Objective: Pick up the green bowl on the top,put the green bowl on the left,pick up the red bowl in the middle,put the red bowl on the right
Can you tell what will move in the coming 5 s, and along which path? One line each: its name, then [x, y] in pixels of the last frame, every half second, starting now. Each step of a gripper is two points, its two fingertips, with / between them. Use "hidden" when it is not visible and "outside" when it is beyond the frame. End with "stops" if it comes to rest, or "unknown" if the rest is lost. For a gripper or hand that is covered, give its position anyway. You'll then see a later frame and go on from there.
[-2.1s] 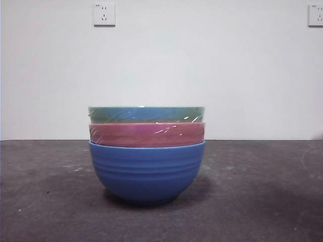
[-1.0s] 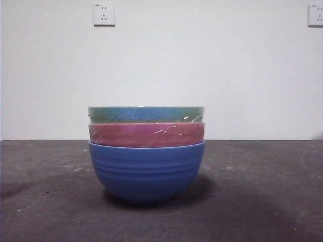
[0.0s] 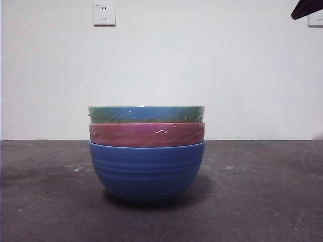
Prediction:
green bowl: [146, 137] [146, 137] [146, 137] [147, 135] [143, 113] [105, 103] [33, 143] [36, 167] stops
red bowl: [147, 154] [147, 154] [147, 154] [148, 153] [150, 153] [152, 154] [152, 154] [152, 154] [152, 154] [154, 154] [149, 130]
left gripper: outside [54, 50]/[66, 33] [88, 83]/[114, 73] [95, 116]/[113, 113] [103, 93]/[107, 94] [99, 68]/[103, 68] outside [0, 125]/[5, 124] [0, 43]/[18, 39] outside outside
right gripper: [292, 17]/[294, 19] [275, 16]/[290, 30] [270, 26]/[287, 41] [270, 26]/[287, 41] [270, 26]/[287, 41] [270, 26]/[287, 41] [270, 26]/[287, 41] [262, 30]/[281, 45] [228, 64]/[252, 79] [197, 133]/[210, 136] [191, 112]/[195, 113]

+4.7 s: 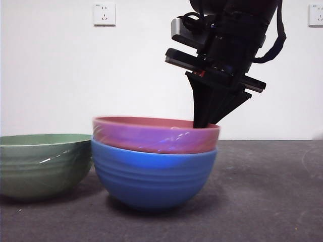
red bowl: [155, 154] [149, 116] [297, 73] [257, 139] [254, 154] [252, 164] stops
right gripper: [198, 132]/[201, 133] [187, 101]/[191, 102] outside [294, 116]/[298, 117] [279, 65]/[287, 68] [269, 28]/[280, 32] outside outside outside outside outside

